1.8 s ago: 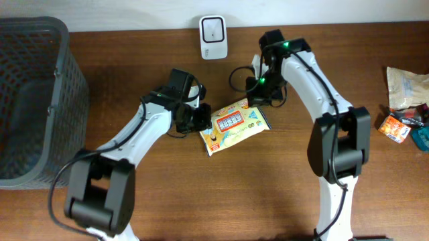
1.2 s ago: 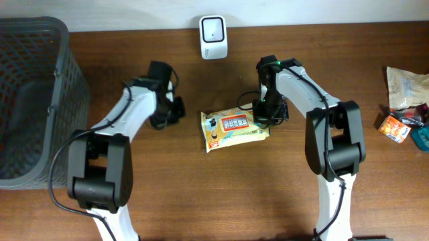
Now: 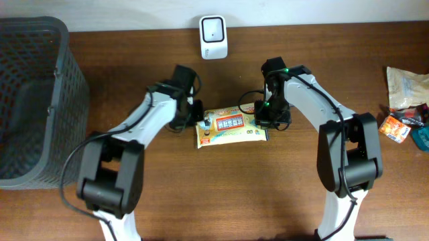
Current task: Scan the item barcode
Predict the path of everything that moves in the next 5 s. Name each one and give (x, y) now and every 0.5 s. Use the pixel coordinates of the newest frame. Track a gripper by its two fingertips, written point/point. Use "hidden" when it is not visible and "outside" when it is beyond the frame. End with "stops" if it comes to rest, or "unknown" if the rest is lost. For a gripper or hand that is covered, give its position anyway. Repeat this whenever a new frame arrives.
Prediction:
yellow wipes packet: (231, 127) (231, 127) (230, 126) (225, 125) (232, 120) (233, 120) (233, 120) (243, 118) (241, 119) (173, 76) (168, 82)
robot's left gripper: (196, 122)/(196, 122) (179, 116)/(208, 108) (163, 123)/(190, 113) (163, 123)/(191, 114) (163, 123)/(191, 114) (163, 123)/(191, 114) (175, 125)/(201, 115) (210, 126)/(231, 120) (220, 127)/(220, 127) (167, 83)/(167, 83) (135, 93)/(135, 93)
robot's right gripper: (262, 127)/(262, 127) (247, 113)/(275, 116) (245, 119)/(272, 121) (250, 122)/(250, 122) (280, 83)/(280, 83) (245, 98)/(274, 95) (260, 97)/(288, 100) (285, 96)/(314, 104) (281, 106)/(308, 115) stops

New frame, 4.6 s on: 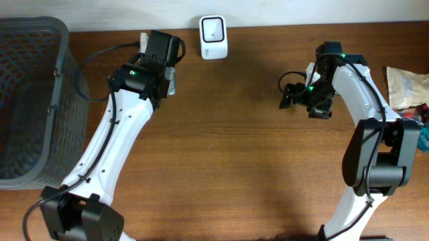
yellow wipes packet: (157, 65) (171, 86) (185, 106) (200, 127) (202, 126) (209, 126) (222, 125) (223, 125) (231, 125) (233, 125) (242, 127)
robot's left gripper: (147, 78)/(147, 78) (144, 102)/(144, 102) (211, 113)/(222, 115) (169, 101)/(181, 100) (132, 103)/(139, 101) (138, 104)/(141, 103) (186, 112)/(186, 112) (197, 126)/(197, 126) (186, 114)/(186, 114) (208, 120)/(208, 120) (187, 125)/(187, 125)
robot's right gripper: (281, 107)/(307, 115) (281, 107)/(307, 115) (276, 107)/(302, 116) (273, 95)/(281, 97) (214, 119)/(214, 119) (237, 129)/(237, 129) (246, 112)/(246, 112) (239, 124)/(239, 124) (254, 118)/(255, 118) (230, 123)/(230, 123) (246, 125)/(246, 125)

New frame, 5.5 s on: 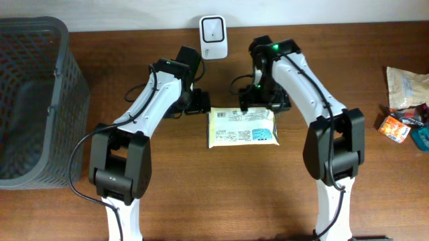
yellow wipes packet: (242, 127) (242, 127) (243, 126) (226, 116) (223, 116) stops
robot's left gripper: (175, 115)/(205, 111) (174, 115)/(204, 110) (158, 114)/(188, 107) (155, 115)/(185, 108) (140, 115)/(170, 108) stops
robot's right gripper: (244, 113)/(273, 113) (260, 120)/(287, 120) (258, 125)/(272, 126) (244, 111)/(255, 115) (255, 99)/(281, 105) (274, 106)/(307, 109) (266, 99)/(301, 100) (266, 103)/(300, 103) stops

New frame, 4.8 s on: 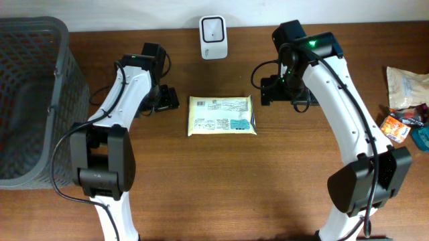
yellow wipes packet: (222, 116) (222, 116) (222, 116) (222, 116) (222, 116) (222, 116) (225, 115) (227, 115) (238, 115) (251, 115) (263, 115)
robot's right gripper: (266, 103)/(300, 103) (266, 103)/(300, 103) (266, 103)/(300, 103) (266, 103)/(300, 103) (263, 93)/(296, 94) (251, 104)/(279, 106) (235, 112)/(258, 114) (249, 117)/(249, 117) (309, 86)/(309, 86) (310, 98)/(310, 98) (229, 109)/(234, 109)

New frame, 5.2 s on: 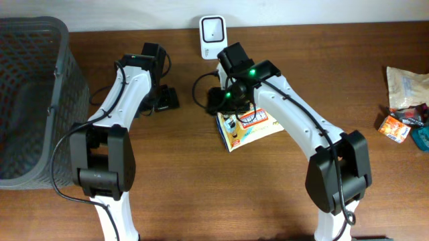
yellow wipes packet: (253, 123) (253, 123) (253, 124) (236, 123) stops
robot's right gripper: (204, 110)/(224, 110) (246, 93)/(274, 104) (271, 108)/(298, 111) (247, 121)/(270, 128) (250, 108)/(276, 100) (252, 106)/(275, 89) (249, 117)/(270, 96) (243, 121)/(259, 94) (244, 120)/(255, 91) (244, 123)/(254, 95) (246, 125)/(257, 97)

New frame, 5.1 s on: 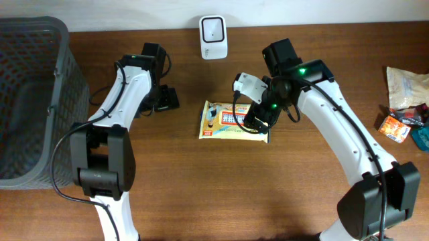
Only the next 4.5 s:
yellow wipes packet: (235, 122) (235, 122) (235, 120) (232, 121) (225, 127) (225, 127) (224, 125) (222, 94) (221, 62) (219, 31)
robot's right gripper: (245, 126)/(257, 99) (241, 129)/(249, 101) (240, 136)/(244, 110) (233, 135)/(246, 113) (226, 114)/(242, 88) (230, 137)/(234, 111) (227, 135)/(230, 120) (228, 100)/(228, 100) (224, 33)/(224, 33) (221, 37)/(221, 37)

